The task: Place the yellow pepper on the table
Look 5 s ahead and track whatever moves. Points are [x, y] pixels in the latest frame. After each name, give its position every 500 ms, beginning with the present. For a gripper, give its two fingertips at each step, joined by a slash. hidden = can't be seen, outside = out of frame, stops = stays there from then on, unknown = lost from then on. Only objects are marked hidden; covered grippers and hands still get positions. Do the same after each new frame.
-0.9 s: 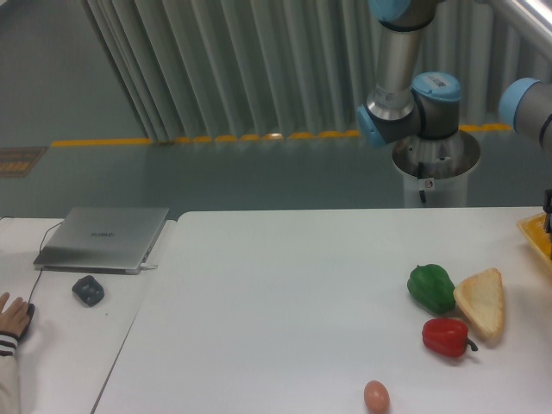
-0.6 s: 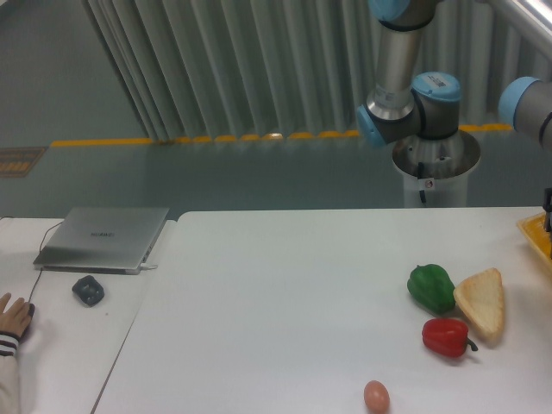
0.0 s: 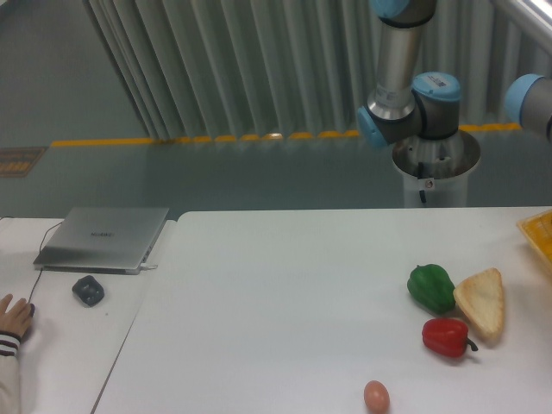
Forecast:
yellow bell pepper: hidden hidden hidden hidden hidden hidden hidden hidden hidden [550, 273] [529, 309]
gripper: outside outside outside outside outside outside outside outside outside outside [535, 324]/[518, 316]

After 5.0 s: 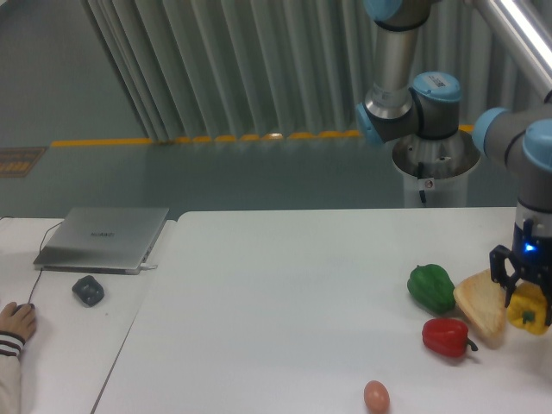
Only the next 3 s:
yellow bell pepper: [529, 309] [530, 332] [525, 335] stops
gripper: [535, 324]/[518, 316] [541, 347]/[524, 338] [542, 350]/[513, 334] [545, 338]/[495, 312] [542, 316]/[493, 291] outside/[540, 266] outside

